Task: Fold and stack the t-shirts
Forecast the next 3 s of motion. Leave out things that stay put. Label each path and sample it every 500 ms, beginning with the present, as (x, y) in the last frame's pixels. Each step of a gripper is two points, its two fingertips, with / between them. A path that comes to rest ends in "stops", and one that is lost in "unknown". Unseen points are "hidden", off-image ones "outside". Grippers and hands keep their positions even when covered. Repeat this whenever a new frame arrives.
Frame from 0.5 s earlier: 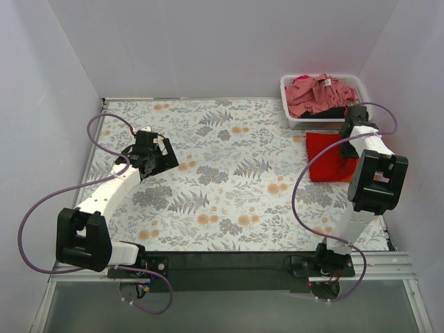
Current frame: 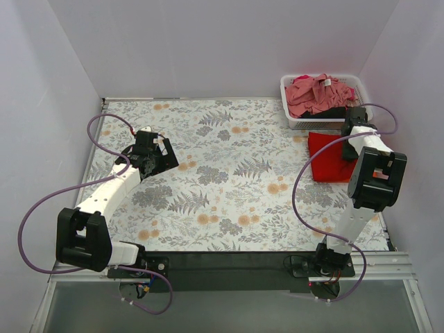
robot's left gripper: (154, 172)/(175, 163) (154, 172)/(175, 163) (154, 171)/(175, 163) (154, 171)/(175, 163) (148, 166)/(169, 156) (121, 163)/(141, 151) (120, 180)/(138, 168)
robot's right gripper: (352, 160)/(362, 161) (363, 155)/(381, 156) (365, 167)/(371, 168) (366, 176)/(371, 179) (357, 145)/(375, 155) (327, 154)/(356, 161) (317, 166)/(345, 169)

